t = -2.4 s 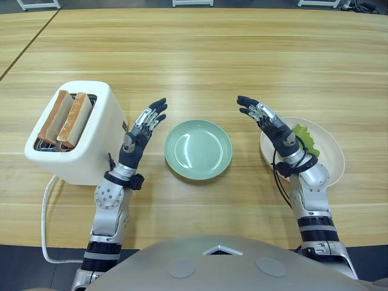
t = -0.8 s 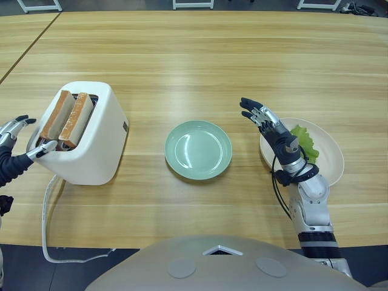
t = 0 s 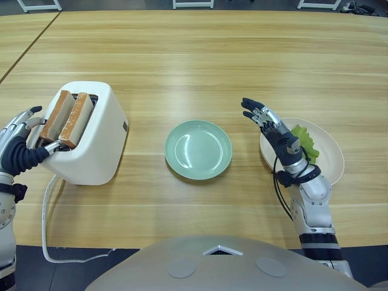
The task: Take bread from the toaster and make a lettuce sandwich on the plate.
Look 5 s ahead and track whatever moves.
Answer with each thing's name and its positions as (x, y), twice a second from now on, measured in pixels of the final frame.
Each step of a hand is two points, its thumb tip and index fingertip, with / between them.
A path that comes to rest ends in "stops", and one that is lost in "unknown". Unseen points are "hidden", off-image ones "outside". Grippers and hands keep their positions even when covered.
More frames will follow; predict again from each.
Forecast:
slice of white bread: (60, 119) (59, 118) (56, 115) (41, 115) (45, 107) (71, 80) (135, 88) (184, 117) (201, 142) (199, 149) (198, 149)
left robot hand: (62, 142)/(46, 121) (58, 139)/(47, 122) (56, 131)/(44, 118) (35, 105)/(23, 94) (39, 94)/(27, 83) (64, 65)/(53, 51) (137, 77)/(130, 64) (184, 117)/(182, 105) (204, 152)/(204, 128) (191, 163)/(187, 124) (168, 161)/(166, 120)
right robot hand: (296, 142)/(243, 99) (296, 143)/(244, 99) (296, 143)/(244, 99) (296, 143)/(244, 99) (296, 143)/(244, 98) (291, 140)/(240, 97) (281, 133)/(233, 94) (276, 130)/(229, 91) (277, 130)/(230, 91) (292, 140)/(272, 104) (304, 150)/(303, 124)

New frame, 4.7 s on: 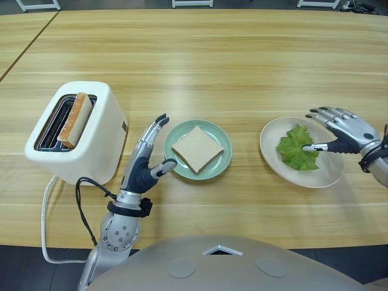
green lettuce leaf: (298, 149) (303, 145) (270, 140) (227, 134) (201, 136) (198, 136) (195, 140) (193, 144) (190, 149) (194, 147) (197, 147)
cream plate: (303, 152) (307, 146) stops
left robot hand: (175, 162)/(168, 119) (162, 161)/(165, 121) (161, 158)/(167, 121) (163, 155)/(171, 119) (165, 156)/(174, 120) (166, 157)/(176, 122) (142, 154)/(140, 118) (111, 149)/(96, 114) (81, 144)/(52, 110) (80, 141)/(48, 107) (89, 141)/(58, 107)
right robot hand: (303, 148)/(306, 115) (305, 152)/(301, 132) (273, 144)/(266, 129) (233, 133)/(223, 121) (209, 138)/(197, 124) (207, 153)/(193, 122) (203, 163)/(187, 128) (198, 172)/(179, 135) (194, 181)/(172, 143) (196, 179)/(176, 146) (206, 175)/(185, 136)

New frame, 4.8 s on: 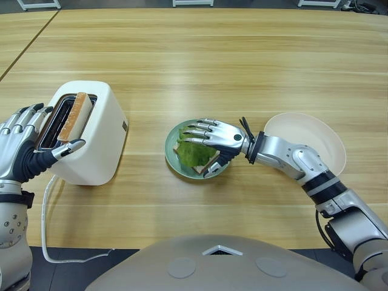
slice of white bread: (76, 122) (76, 122) (76, 122) (71, 118) (62, 104) (82, 85) (152, 88) (204, 124) (202, 139) stops
left robot hand: (84, 142)/(53, 108) (95, 139)/(65, 106) (85, 132)/(64, 110) (71, 127)/(55, 110) (54, 109)/(40, 94) (69, 85)/(59, 70) (143, 88)/(140, 73) (201, 131)/(204, 120) (195, 155)/(200, 139) (176, 154)/(177, 136) (163, 170)/(165, 139)
right robot hand: (205, 176)/(184, 140) (208, 172)/(187, 131) (215, 167)/(196, 117) (218, 170)/(200, 118) (219, 169)/(202, 117) (220, 164)/(205, 112) (223, 155)/(210, 105) (227, 153)/(216, 104) (225, 160)/(212, 111) (216, 178)/(195, 135) (213, 192)/(190, 154)

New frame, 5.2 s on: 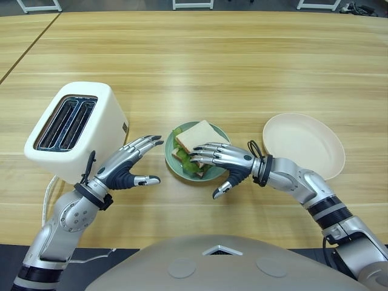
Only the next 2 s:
slice of white bread: (198, 153) (198, 153) (197, 151) (194, 134) (192, 111)
slice of white bread: (202, 139) (203, 142) (202, 139) (198, 124) (196, 101)
green lettuce leaf: (195, 150) (195, 150) (194, 148) (191, 131) (190, 109)
green plate: (198, 151) (199, 151) (198, 148) (194, 132) (192, 109)
left robot hand: (159, 180)/(163, 142) (166, 186)/(169, 149) (164, 204)/(164, 202) (179, 173)/(179, 170) (178, 143)/(178, 141)
right robot hand: (214, 197)/(190, 160) (234, 185)/(213, 149) (237, 200)/(234, 198) (215, 175)/(213, 173) (204, 147)/(202, 144)

